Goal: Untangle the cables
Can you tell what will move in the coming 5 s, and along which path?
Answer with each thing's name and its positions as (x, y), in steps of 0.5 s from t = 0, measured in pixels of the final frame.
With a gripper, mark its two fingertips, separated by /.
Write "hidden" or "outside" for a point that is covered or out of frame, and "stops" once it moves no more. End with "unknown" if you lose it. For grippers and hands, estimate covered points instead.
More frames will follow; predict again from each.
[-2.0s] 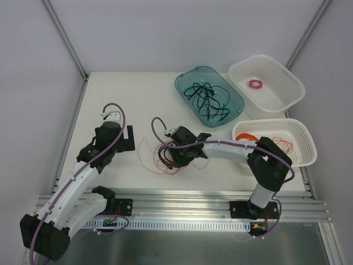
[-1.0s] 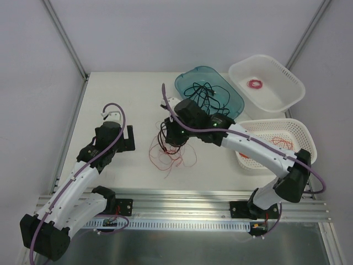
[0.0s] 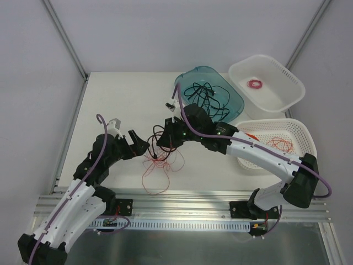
black cable: (161, 142) (161, 144) (163, 143) (172, 145) (170, 149) (169, 152) (169, 152) (170, 151) (174, 147) (184, 141) (189, 144)
thin orange wire: (158, 166) (158, 168) (156, 166) (153, 157) (157, 155) (157, 154) (156, 152) (150, 146) (140, 133) (125, 115) (127, 127)
thin orange wire: (162, 158) (161, 162) (159, 160) (156, 154) (161, 151) (161, 151) (160, 151) (158, 150) (157, 146) (165, 136) (171, 141)
thin pink wire: (165, 160) (166, 163) (164, 162) (155, 155) (160, 157) (160, 156) (160, 156) (159, 154) (158, 147) (162, 139) (170, 143)
robot's left gripper: (134, 147)/(149, 144) (151, 150)/(165, 147) (148, 143)/(148, 143) (138, 143)/(139, 143) (139, 142)/(149, 139) (130, 154)/(146, 147) (139, 165)/(140, 164) (135, 137)/(135, 137) (121, 106)/(122, 106) (74, 72)/(74, 72) (38, 76)/(39, 76)
robot's right gripper: (158, 143)/(158, 143) (155, 143)/(155, 143) (171, 138)/(171, 138) (198, 141)/(198, 141) (190, 151)/(200, 149) (178, 155)/(194, 147) (170, 163)/(185, 156) (164, 153)/(178, 149) (174, 150)/(182, 149) (188, 143)/(196, 144) (195, 142)/(203, 144)

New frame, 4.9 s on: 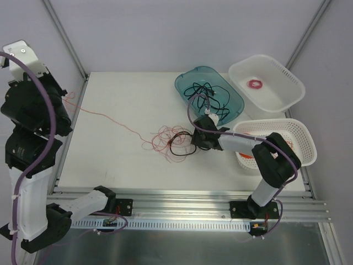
thin orange wire: (126, 125) (138, 138) (146, 144) (143, 149) (141, 150) (141, 150) (141, 150) (141, 143) (126, 121) (120, 127) (120, 139)
thin pink wire: (169, 142) (173, 143) (175, 143) (176, 143) (176, 143) (176, 143) (176, 143) (176, 142) stops
robot's left gripper: (39, 73)/(40, 73) (69, 90)/(70, 90) (112, 117)/(112, 117) (95, 138)/(109, 131) (125, 143)/(142, 135) (144, 148)/(156, 144) (151, 145)/(156, 144) (144, 132)/(144, 132) (97, 91)/(98, 91) (107, 94)/(107, 94) (112, 127)/(113, 127)
robot's right gripper: (193, 142)/(201, 144) (197, 150)/(209, 150) (185, 145)/(201, 141) (187, 150)/(203, 145) (191, 149)/(209, 145) (192, 148)/(210, 145) (190, 149)/(207, 146) (190, 152)/(207, 152) (187, 145)/(202, 148) (187, 146)/(202, 149) (187, 154)/(203, 154)

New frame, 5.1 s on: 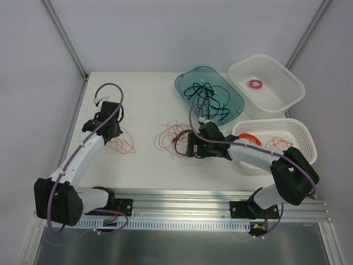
thin orange wire: (120, 142) (118, 148) (118, 149) (126, 144) (140, 146) (160, 160) (163, 163) (165, 162) (173, 157) (196, 145) (241, 131)
robot's left gripper: (112, 132)/(113, 132) (111, 142)/(120, 138) (115, 147)/(122, 143) (120, 145)/(121, 145) (134, 138)/(134, 138) (154, 147)/(155, 147) (163, 147)/(164, 147) (165, 145)/(165, 145) (161, 141)/(168, 140) (151, 129)/(168, 129) (125, 129)/(145, 128)
robot's right gripper: (187, 154)/(203, 154) (187, 154)/(203, 154) (187, 154)/(203, 153) (187, 153)/(203, 152) (175, 157)/(190, 152) (167, 160)/(180, 151) (159, 167)/(171, 153) (162, 161)/(165, 158) (169, 154)/(169, 154) (188, 143)/(188, 143) (250, 126)/(250, 126)

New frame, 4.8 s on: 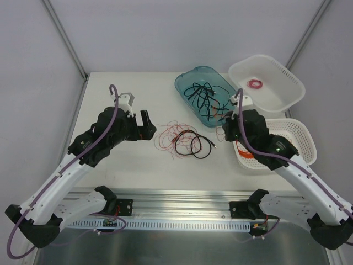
black cable: (194, 144) (194, 144) (194, 144) (194, 144) (194, 144) (194, 144) (194, 144) (193, 146) (177, 147) (153, 151) (149, 158)
thin orange wire: (222, 123) (270, 143) (277, 151) stops
thin orange wire: (174, 140) (174, 140) (174, 140) (174, 140) (174, 140) (174, 140) (174, 140) (172, 143) (164, 141) (160, 145) (167, 164)
thin pink wire: (177, 140) (177, 140) (177, 140) (177, 140) (177, 140) (177, 140) (177, 140) (176, 144) (164, 152) (146, 160) (145, 166)
robot's left gripper: (135, 127)/(156, 128) (117, 137)/(137, 135) (116, 137)/(135, 135) (116, 137)/(135, 135) (117, 137)/(136, 135) (117, 138)/(137, 136) (117, 138)/(137, 136) (117, 139)/(136, 136) (117, 139)/(136, 136) (116, 139)/(136, 136) (119, 139)/(138, 137)
robot's right gripper: (224, 125)/(224, 125) (278, 131)/(278, 131) (285, 145)/(286, 146) (283, 133)/(297, 150) (217, 124)/(236, 127) (175, 131)/(187, 127) (171, 131)/(175, 128) (173, 134)/(173, 134) (160, 130)/(160, 130) (165, 132)/(165, 131) (185, 154)/(196, 149)

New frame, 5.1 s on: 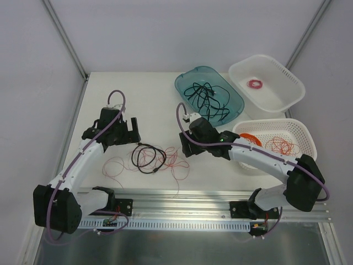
black cable: (149, 158) (149, 158) (149, 158) (149, 158) (146, 155) (145, 156) (140, 153) (137, 151) stops
thin orange wire: (167, 164) (167, 164) (167, 164) (167, 162) (179, 135) (209, 125) (252, 125) (255, 127) (213, 143) (207, 161) (208, 164)
thin pink wire: (145, 166) (145, 166) (145, 166) (144, 166) (140, 162) (140, 163) (138, 162) stops
robot's left gripper: (121, 140)/(140, 138) (132, 153)/(150, 150) (133, 158)/(151, 154) (133, 159)/(150, 155) (133, 159)/(146, 156) (130, 159)/(143, 155) (119, 154)/(132, 148) (113, 148)/(130, 141) (104, 140)/(124, 134) (105, 143)/(124, 139) (105, 144)/(125, 139)
robot's right gripper: (183, 151)/(194, 146) (168, 150)/(180, 147) (170, 154)/(178, 154) (177, 152)/(177, 152) (201, 104)/(201, 104) (251, 93)/(251, 93) (275, 90)/(275, 90) (262, 97)/(262, 97) (219, 111)/(219, 111) (204, 154)/(204, 154) (197, 162)/(207, 159)

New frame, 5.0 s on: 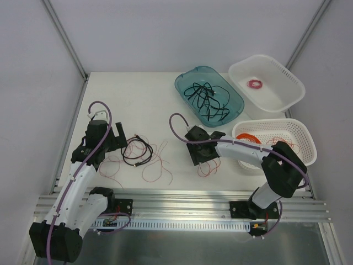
thin orange wire: (208, 165) (209, 165) (209, 161) (204, 156) (234, 133) (274, 134) (284, 146) (283, 145) (286, 145) stops
robot's left gripper: (105, 144)/(125, 139) (105, 144)/(125, 139) (105, 144)/(125, 139) (106, 144)/(125, 139) (106, 144)/(125, 139) (106, 144)/(125, 139) (107, 144)/(126, 139) (108, 144)/(127, 139) (112, 145)/(131, 142) stops
robot's right gripper: (197, 162)/(207, 158) (198, 163)/(208, 159) (203, 161)/(203, 161) (204, 155)/(204, 155) (224, 122)/(224, 122) (281, 123)/(281, 123) (292, 135)/(292, 136) (287, 121)/(298, 138) (214, 124)/(232, 127) (168, 149)/(182, 148) (163, 146)/(168, 147)

